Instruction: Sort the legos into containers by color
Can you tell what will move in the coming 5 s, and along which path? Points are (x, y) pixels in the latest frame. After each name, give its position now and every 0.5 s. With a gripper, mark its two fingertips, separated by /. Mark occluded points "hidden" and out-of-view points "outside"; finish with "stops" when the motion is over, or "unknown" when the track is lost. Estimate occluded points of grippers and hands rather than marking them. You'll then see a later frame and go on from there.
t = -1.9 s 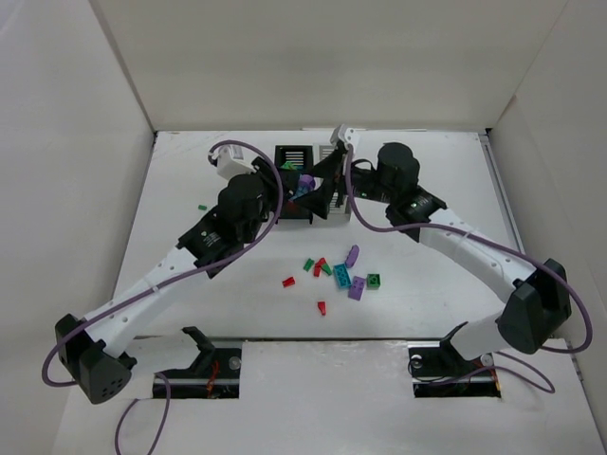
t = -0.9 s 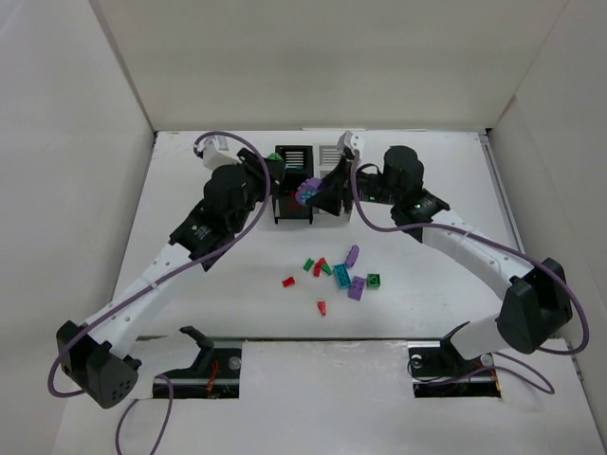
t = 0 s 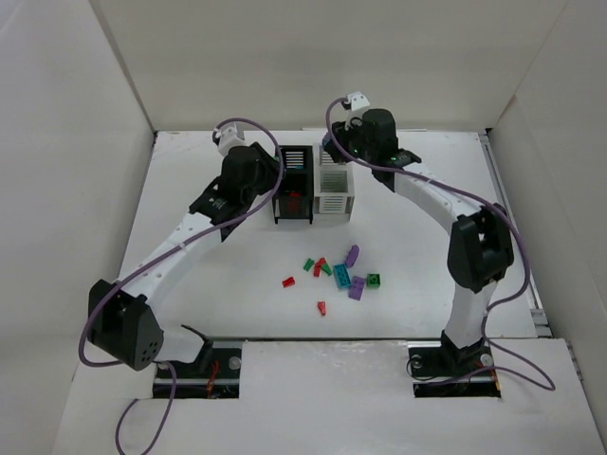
small teal lego brick: hidden hidden (296, 170) (303, 168) (308, 164) (308, 163) (307, 162) (309, 163) (312, 171) (300, 163) (309, 165)
bright green lego brick: (276, 160) (280, 160) hidden (295, 158) (302, 157) (301, 156) (300, 154) (301, 155) (303, 164) (290, 155) (300, 157)
robot's left gripper: (272, 171)/(281, 166) (276, 171)/(285, 166) (282, 167)/(291, 163) (295, 166)/(302, 161) (300, 167)/(306, 161) (300, 166)/(305, 160) (301, 165)/(306, 159) (302, 163)/(307, 158) (312, 179)/(318, 173) (290, 163)/(295, 157) (306, 170)/(312, 164)
robot's right gripper: (325, 147)/(335, 144) (325, 156)/(342, 150) (321, 173)/(338, 160) (300, 185)/(310, 164) (296, 184)/(307, 162) (298, 175)/(306, 161) (296, 179)/(302, 162) (298, 171)/(302, 162) (313, 188)/(317, 179) (332, 197)/(332, 197) (311, 187)/(318, 172)

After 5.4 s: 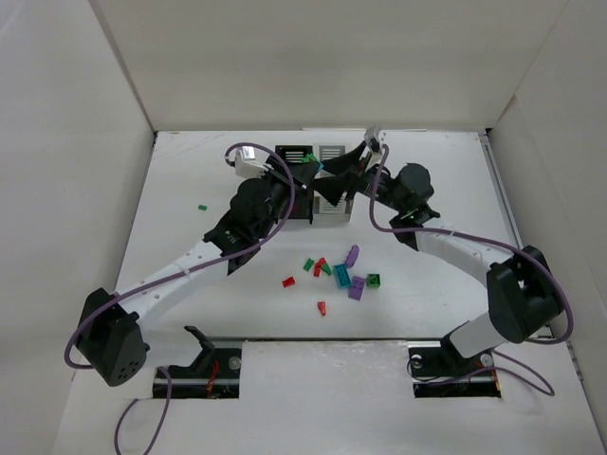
small teal lego brick: (319, 167) (322, 161) (322, 159) (322, 164) (316, 174) (316, 176) (316, 178) (320, 182) (335, 177) (365, 167) (387, 165)
robot's left gripper: (311, 169)/(316, 163) (314, 164)/(319, 159) (315, 161)/(320, 155) (313, 164)/(323, 152) (301, 169)/(309, 160) (303, 172)/(313, 162) (304, 171)/(310, 164) (275, 165)/(280, 158) (263, 162)/(270, 155) (301, 157)/(311, 154) (331, 166)/(341, 165)
robot's right gripper: (307, 180)/(316, 164) (305, 175)/(313, 162) (307, 169)/(313, 160) (307, 173)/(311, 165) (306, 189)/(309, 180) (306, 184)/(310, 176) (306, 185)/(310, 177) (313, 191)/(317, 183) (324, 184)/(330, 179) (354, 174)/(364, 172) (384, 169)/(395, 169)

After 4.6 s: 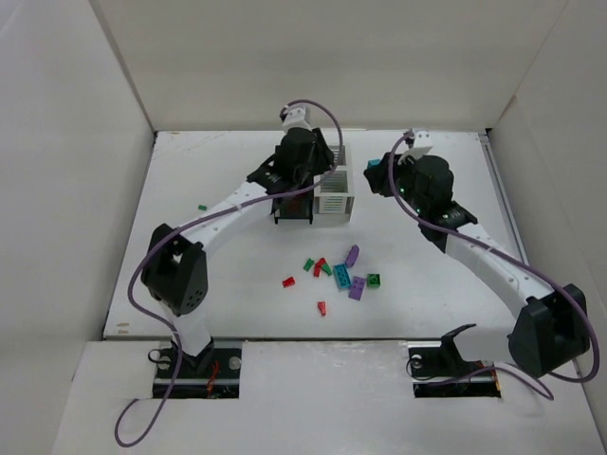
small teal lego brick: (374, 165) (391, 165) (390, 168) (344, 155) (309, 148) hidden hidden hidden hidden hidden hidden
robot's left gripper: (321, 157)/(331, 154) (330, 168)/(340, 166) (325, 176)/(346, 172) (263, 175)/(294, 160) (213, 205)/(240, 182) (211, 210)/(237, 186) (211, 212)/(237, 188) (197, 217)/(218, 190) (193, 217)/(204, 196) (194, 213)/(203, 196) (196, 206)/(203, 196)
robot's right gripper: (366, 170)/(376, 169) (385, 169)/(395, 170) (381, 171)/(392, 172) (348, 169)/(357, 167) (286, 157)/(296, 153) (286, 164)/(296, 160) (284, 165)/(299, 160) (293, 163)/(311, 158) (332, 159)/(351, 156) (340, 160)/(360, 159) (343, 160)/(362, 159)

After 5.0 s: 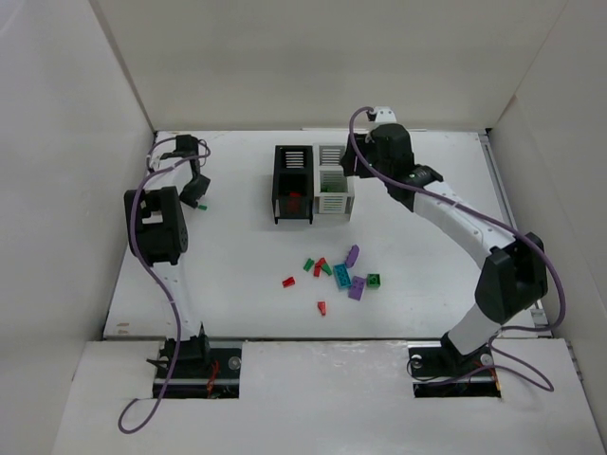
robot's left gripper: (196, 206)/(203, 196) (197, 211)/(202, 204) (204, 209)/(208, 203) (208, 207)/(210, 205) (239, 179)/(242, 177) (324, 154)/(328, 153) (328, 167)/(337, 165) (289, 193)/(323, 187) (248, 225)/(283, 213) (243, 235)/(277, 222) (248, 238)/(283, 226)
robot's right gripper: (343, 160)/(362, 159) (347, 161)/(365, 161) (345, 164)/(363, 164) (346, 163)/(363, 162) (364, 164)/(382, 165) (401, 169)/(419, 175) (406, 172)/(424, 178) (386, 202)/(405, 206) (357, 267)/(377, 269) (362, 271)/(380, 276) (366, 276)/(386, 283)

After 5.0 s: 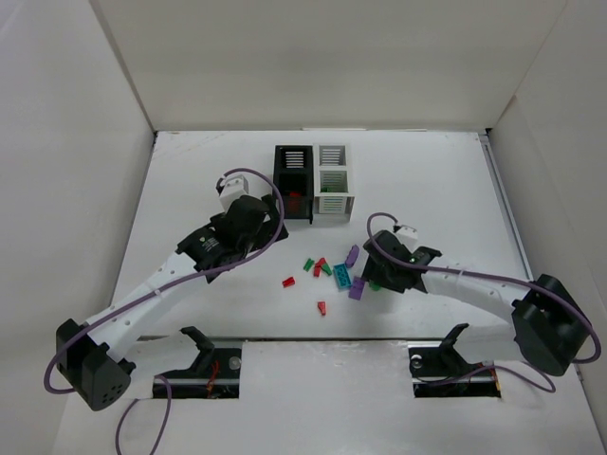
square green lego brick: (376, 283) hidden hidden hidden hidden (335, 189) (335, 189) (335, 189) (335, 189) hidden hidden
robot's left gripper: (248, 238)/(283, 226) (248, 238)/(283, 226) (249, 238)/(283, 227) (257, 241)/(291, 234) (266, 243)/(300, 241) (288, 256)/(310, 259) (291, 260)/(307, 264) (297, 261)/(310, 264) (303, 260)/(308, 261) (325, 208)/(330, 210) (334, 179)/(340, 181)
robot's right gripper: (366, 276)/(386, 283) (371, 283)/(383, 288) (368, 260)/(380, 263) (326, 182)/(338, 183) (320, 177)/(340, 178) (334, 180)/(355, 182) (344, 197)/(365, 199) (347, 199)/(367, 202) (352, 199)/(372, 202) (372, 200)/(392, 206) (385, 201)/(405, 208)

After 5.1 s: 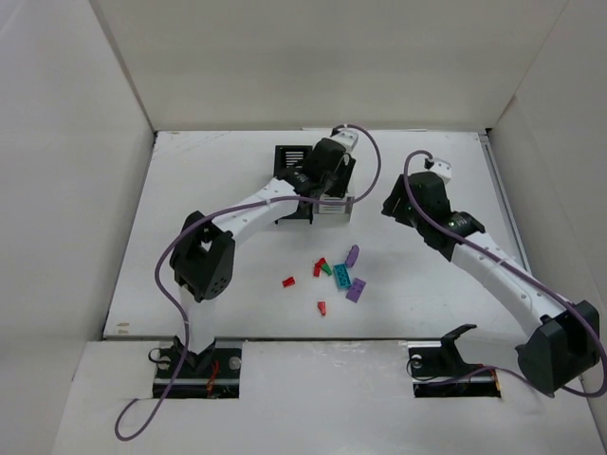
robot's left gripper: (331, 180)/(343, 184) (319, 177)/(344, 186) (269, 223)/(304, 226) (254, 241)/(289, 238) (253, 241)/(288, 238) (251, 243)/(287, 240) (254, 239)/(289, 236) (254, 236)/(288, 232) (258, 241)/(291, 238) (272, 268)/(302, 267) (277, 281)/(301, 282)
robot's right gripper: (386, 202)/(405, 209) (373, 223)/(393, 223) (322, 270)/(335, 260) (318, 268)/(327, 259) (320, 269)/(328, 262) (322, 271)/(326, 268) (315, 229)/(320, 226) (326, 172)/(331, 170) (325, 178)/(340, 173) (352, 191)/(370, 190) (360, 205)/(377, 205)

